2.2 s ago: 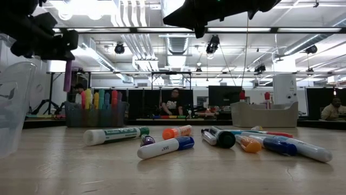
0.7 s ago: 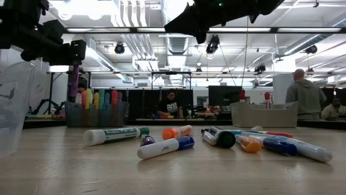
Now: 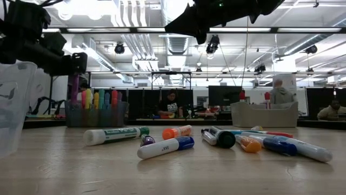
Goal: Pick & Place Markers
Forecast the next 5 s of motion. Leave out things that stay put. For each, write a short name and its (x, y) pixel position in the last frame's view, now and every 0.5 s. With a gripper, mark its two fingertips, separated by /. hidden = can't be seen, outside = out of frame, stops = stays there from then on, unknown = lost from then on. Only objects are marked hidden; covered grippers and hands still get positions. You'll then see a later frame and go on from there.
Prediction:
purple highlighter: (75, 89) (76, 91) (76, 94) (76, 95) (77, 98) (78, 102) (79, 100) (79, 102) (78, 104) (77, 106) (78, 108)
robot's left gripper: (77, 76)/(81, 76) (79, 78)/(83, 78) (78, 80)/(82, 80) (77, 81)/(81, 81) (77, 83)/(81, 83) (78, 88)/(82, 87) (80, 84)/(84, 83) (81, 86)/(85, 85) (77, 91)/(81, 90) (78, 90)/(82, 89) (79, 93)/(83, 93)

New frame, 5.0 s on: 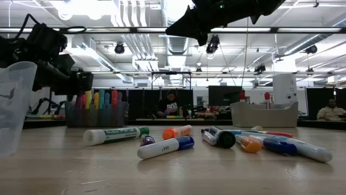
robot's left gripper: (79, 93)/(83, 93) (79, 93)/(83, 93) (79, 93)/(83, 93) (79, 93)/(83, 93) (80, 94)/(84, 94) (77, 96)/(84, 96) (76, 98)/(84, 98) (76, 85)/(83, 85) (85, 22)/(88, 15) outside outside
robot's right gripper: (166, 33)/(166, 33) (166, 33)/(166, 33) (165, 32)/(165, 32) (165, 30)/(165, 31) (165, 30)/(165, 30) (165, 30)/(165, 30) (165, 30)/(165, 30) (171, 11)/(171, 11) (171, 1)/(171, 1) outside outside

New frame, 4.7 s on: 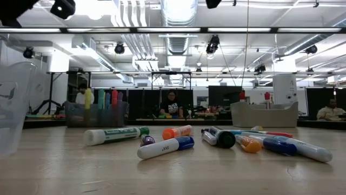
orange-capped dry-erase marker: (177, 132) (177, 132) (177, 132) (177, 132) (177, 132) (177, 132) (175, 132) (172, 132) (168, 120) (154, 76) (134, 35)
robot's left gripper: outside outside outside outside outside outside (100, 1)/outside (100, 1)/outside outside (102, 2)/outside (115, 14)/(111, 4)
robot's right gripper: outside outside (189, 19)/(189, 19) (192, 38)/(189, 40) (180, 62)/(176, 62) (187, 96)/(179, 95) (191, 125)/(181, 122) (193, 138)/(185, 136) (189, 132)/(184, 130) (174, 89)/(172, 89) (142, 43)/(143, 45)

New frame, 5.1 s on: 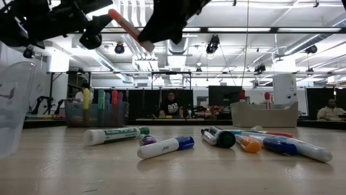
orange-capped dry-erase marker: (131, 30) (130, 14) hidden hidden hidden hidden hidden (121, 1) (122, 1) (123, 2) (124, 3)
robot's left gripper: (116, 13)/(112, 3) (116, 1)/outside (118, 9)/outside (118, 3)/outside (121, 4)/outside (120, 4)/outside (122, 4)/outside (129, 7)/outside (128, 4)/outside (127, 4)/outside (129, 19)/(127, 14)
robot's right gripper: (140, 41)/(141, 43) (136, 37)/(138, 40) outside outside outside outside outside outside outside outside outside

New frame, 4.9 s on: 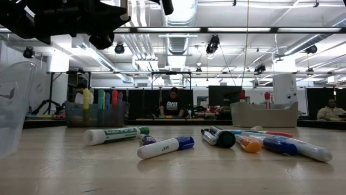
orange-capped dry-erase marker: (124, 3) (125, 6) (126, 7) (127, 7) (127, 7) (130, 8) (152, 11) (196, 29) (231, 56) (245, 76) (251, 89)
robot's left gripper: (128, 17)/(126, 12) (129, 24)/(127, 19) (130, 26)/(128, 22) (130, 28)/(128, 24) (130, 28)/(128, 23) (130, 27)/(128, 22) (128, 24)/(124, 14) stops
robot's right gripper: outside outside outside outside outside outside outside (189, 13)/(191, 15) (230, 41)/(233, 41) (243, 64)/(247, 65) (249, 74)/(253, 74)

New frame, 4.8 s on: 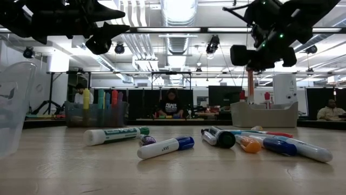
orange-capped dry-erase marker: (250, 85) (253, 95) (254, 102) (252, 102) (249, 103) (246, 106) stops
robot's right gripper: (247, 70)/(250, 70) (248, 80)/(252, 80) (251, 90)/(254, 90) (248, 90)/(251, 90) (246, 91)/(249, 90) (240, 95)/(244, 95) (239, 96)/(242, 95) (237, 96)/(244, 96) (236, 91)/(245, 90) (234, 78)/(243, 77) (206, 54)/(211, 56)

